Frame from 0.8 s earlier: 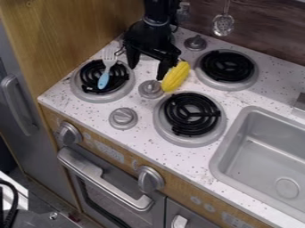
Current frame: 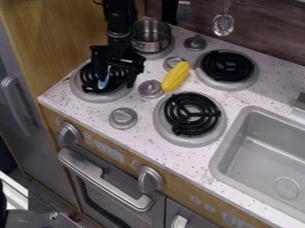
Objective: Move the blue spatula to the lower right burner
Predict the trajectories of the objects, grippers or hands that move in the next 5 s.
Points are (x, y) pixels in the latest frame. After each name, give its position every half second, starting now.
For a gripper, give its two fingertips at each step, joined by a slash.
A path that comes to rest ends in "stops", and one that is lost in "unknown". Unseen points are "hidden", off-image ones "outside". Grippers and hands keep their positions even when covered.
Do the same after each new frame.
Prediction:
blue-handled spatula: (107, 67) (107, 67) (110, 67) (117, 67) (143, 71) (170, 94) (187, 116) hidden hidden hidden hidden
black robot gripper: (102, 80)/(130, 88) (91, 88)/(118, 90) (101, 91)/(116, 91) (106, 91)/(120, 92) (124, 95)/(138, 99) (147, 117)/(159, 122) (169, 139)/(181, 146) (185, 144)/(196, 149) (176, 119)/(187, 123) (170, 110)/(180, 114) (167, 119)/(176, 126)

